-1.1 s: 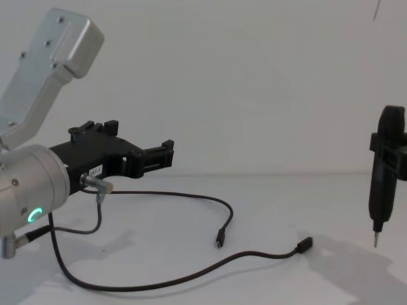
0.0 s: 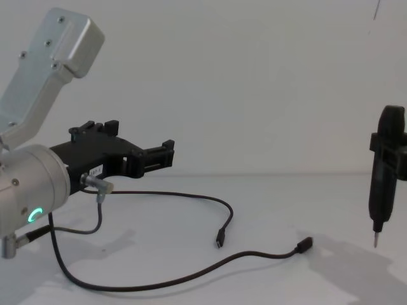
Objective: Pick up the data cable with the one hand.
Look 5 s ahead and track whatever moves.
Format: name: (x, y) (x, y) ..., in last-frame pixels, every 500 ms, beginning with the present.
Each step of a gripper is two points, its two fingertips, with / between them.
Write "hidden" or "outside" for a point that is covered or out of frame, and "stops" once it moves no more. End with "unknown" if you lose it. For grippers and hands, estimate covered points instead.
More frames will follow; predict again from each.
black data cable: (164, 246) (164, 246) (164, 246) (164, 246) (164, 246) (164, 246) (164, 246) (164, 246) (166, 245) (172, 238) (184, 222)
black tester pen: (385, 172) (385, 172) (385, 172) (385, 172) (385, 172) (385, 172) (385, 172) (385, 172) (385, 171) (384, 154) (383, 113)
left gripper: (171, 153)/(115, 130) (194, 164)/(141, 141) (216, 176)/(166, 153) (240, 198)/(193, 176) (266, 236)/(222, 216) (281, 257)/(239, 232) (278, 259)/(245, 237) (273, 258)/(249, 240) (269, 254)/(257, 245) (274, 238)/(269, 234) (291, 204)/(287, 199)
right gripper: (374, 142)/(397, 140) (374, 142)/(397, 140) (374, 142)/(397, 140) (374, 142)/(397, 140) (374, 142)/(397, 140) (374, 142)/(397, 140) (374, 142)/(397, 140) (374, 142)/(397, 140) (374, 141)/(397, 139) (373, 124)/(396, 122) (372, 82)/(395, 81)

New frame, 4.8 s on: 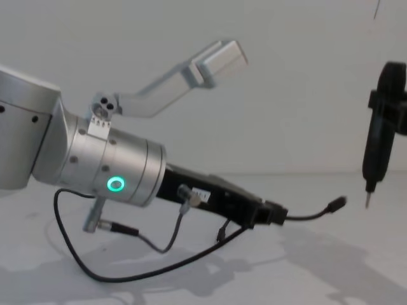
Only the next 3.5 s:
black data cable: (179, 227) (190, 215) (195, 210) stops
black tester pen: (383, 130) (383, 88) (390, 61) (393, 58) (391, 64) (390, 65) (389, 68) (389, 71)
left gripper: (285, 217)/(280, 212) (300, 184)/(296, 180) (303, 174)/(300, 169) (305, 171)/(301, 166) stops
right gripper: (372, 100)/(395, 98) (373, 55)/(396, 54) (382, 25)/(403, 24) (384, 21)/(404, 20) (382, 28)/(403, 27) (380, 29)/(402, 29) (378, 33)/(401, 32) (378, 36)/(400, 35)

